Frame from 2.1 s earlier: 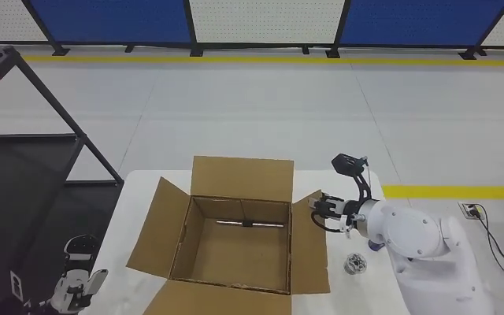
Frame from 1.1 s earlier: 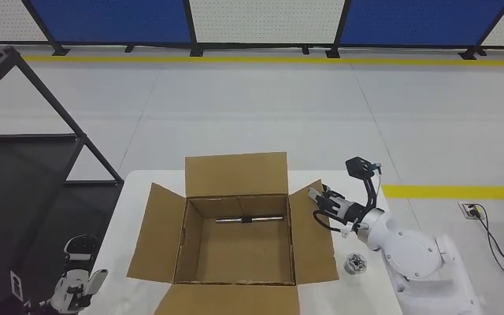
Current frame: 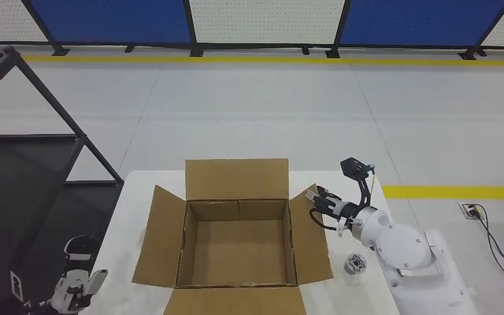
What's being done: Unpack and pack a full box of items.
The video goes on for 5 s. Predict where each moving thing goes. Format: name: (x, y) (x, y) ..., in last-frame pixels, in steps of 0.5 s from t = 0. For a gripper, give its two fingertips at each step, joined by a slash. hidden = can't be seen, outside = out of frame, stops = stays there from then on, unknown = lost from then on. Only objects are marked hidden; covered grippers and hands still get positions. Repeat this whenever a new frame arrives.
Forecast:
open cardboard box: (237, 244) (239, 245) (239, 245) (239, 245) (239, 245) (235, 244) (226, 241) (224, 231) (231, 227) (236, 228) (238, 227)
robot's right gripper: (304, 191)/(309, 192) (288, 191)/(321, 198) (297, 216)/(333, 217) (297, 223)/(333, 221) (293, 225)/(330, 228) (305, 221)/(305, 222) (300, 220)/(300, 220) (297, 208)/(298, 209) (305, 214)/(306, 214) (310, 216)/(310, 216) (310, 217)/(310, 218)

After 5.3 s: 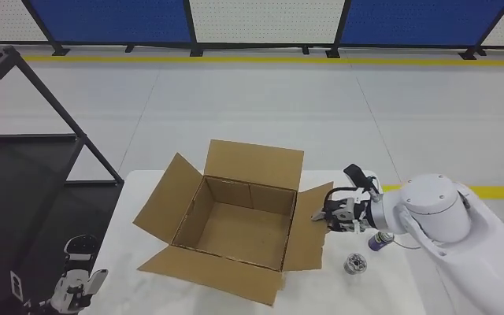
robot's left gripper: (84, 235)/(103, 274) (84, 235)/(103, 274) (84, 235)/(103, 274) (84, 235)/(103, 274) (84, 235)/(103, 274) (84, 235)/(103, 274) (84, 235)/(103, 274) (84, 235)/(103, 274) (98, 236)/(122, 265) (112, 256)/(133, 289) (147, 256)/(167, 297)
robot's right gripper: (311, 216)/(311, 217) (310, 216)/(310, 216) (308, 218)/(309, 219) (306, 218)/(306, 218) (305, 218)/(306, 218) (306, 223)/(307, 223) (310, 241)/(310, 241) (312, 244)/(312, 244) (313, 243)/(314, 243) (315, 241)/(315, 241) (317, 247)/(317, 247)

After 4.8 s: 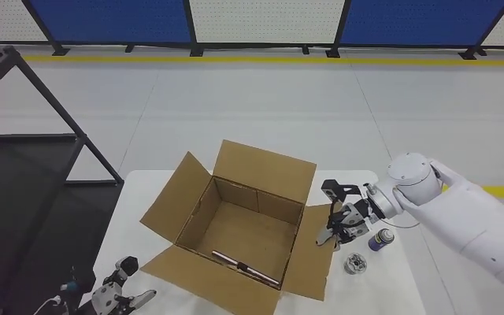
open cardboard box: (244, 233) (241, 236) (239, 237) (237, 237) (239, 235) (239, 234) (239, 234) (239, 234) (232, 233) (224, 232) (221, 232)
metal rod with black band: (245, 268) (244, 271) (243, 272) (242, 273) (242, 270) (242, 268) (242, 268) (242, 268) (238, 268) (234, 268) (229, 268)
robot's left gripper: (133, 257)/(155, 296) (156, 250)/(175, 294) (155, 245)/(174, 293) (150, 247)/(167, 299) (140, 255)/(156, 306) (136, 252)/(157, 308) (143, 270)/outside (149, 260)/(170, 301) (162, 280)/(162, 281) (161, 279)/(162, 281) (158, 277)/(159, 279)
robot's right gripper: (315, 243)/(316, 243) (315, 246)/(315, 246) (313, 247)/(313, 247) (310, 242)/(310, 242) (307, 231)/(307, 232) (298, 205)/(322, 235) (306, 204)/(331, 242) (308, 209)/(332, 248) (309, 210)/(334, 251) (310, 211)/(334, 251) (314, 203)/(335, 245)

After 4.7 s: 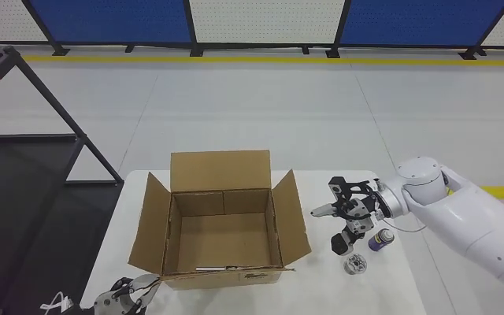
metal rod with black band: (232, 268) (228, 269) hidden hidden (235, 230) stops
robot's left gripper: (159, 279)/(160, 280) (156, 276)/(157, 277) (152, 274)/(153, 275) (158, 278)/(159, 280) (163, 282)/(167, 291) (121, 261)/outside (80, 252)/outside (65, 250)/(77, 295) (78, 258)/(84, 304) (78, 258)/(84, 304) (39, 268)/(44, 298)
robot's right gripper: (311, 210)/(335, 251) (322, 196)/(340, 240) (323, 197)/(340, 242) (321, 197)/(339, 241) (320, 198)/(338, 242) (320, 196)/(340, 239) (323, 190)/(343, 230) (312, 189)/(331, 215) (286, 187)/(316, 199) (286, 188)/(316, 199) (253, 212)/(299, 180)

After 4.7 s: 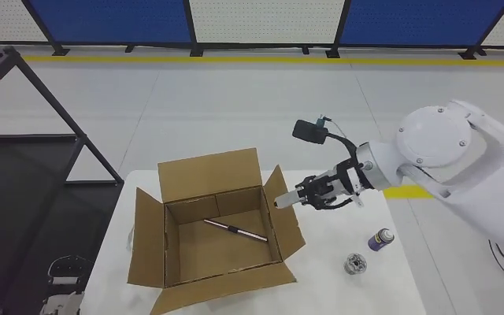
robot's left gripper: (70, 256)/(77, 296) (23, 281)/(20, 309) (23, 282)/(20, 309) (43, 265)/(45, 292) (43, 266)/(45, 297) (45, 261)/(48, 289) (38, 254)/(36, 287) (36, 256)/(34, 290) (40, 253)/(38, 286) (40, 257)/(39, 293) (39, 258)/(37, 295)
robot's right gripper: (274, 203)/(311, 197) (230, 212)/(276, 170) (218, 213)/(266, 172) (206, 224)/(239, 179) (207, 241)/(234, 200) (206, 244)/(233, 204) (211, 256)/(232, 217) (213, 256)/(236, 219) (215, 256)/(236, 219) (221, 253)/(238, 228) (217, 251)/(236, 220)

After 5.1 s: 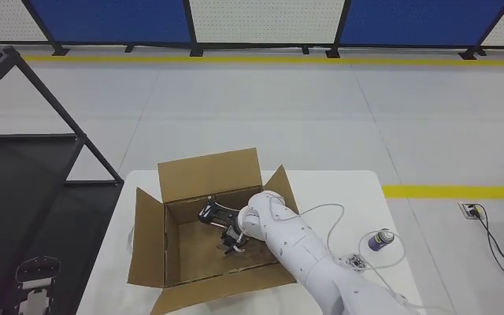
robot's left gripper: (38, 258)/(37, 295) (37, 260)/(35, 297) (34, 262)/(31, 300) (26, 264)/(23, 303) (26, 265)/(22, 303) (26, 265)/(22, 303) (27, 264)/(21, 303) (35, 261)/(31, 298) (34, 261)/(31, 298) (28, 264)/(23, 302) (28, 264)/(22, 302)
robot's right gripper: (216, 250)/(234, 218) (220, 257)/(238, 225) (215, 255)/(232, 223) (220, 248)/(231, 231) (221, 246)/(233, 229) (226, 245)/(235, 232) (231, 236)/(232, 235) (236, 238)/(237, 237) (230, 250)/(241, 231) (231, 249)/(240, 235) (233, 237)/(234, 236)

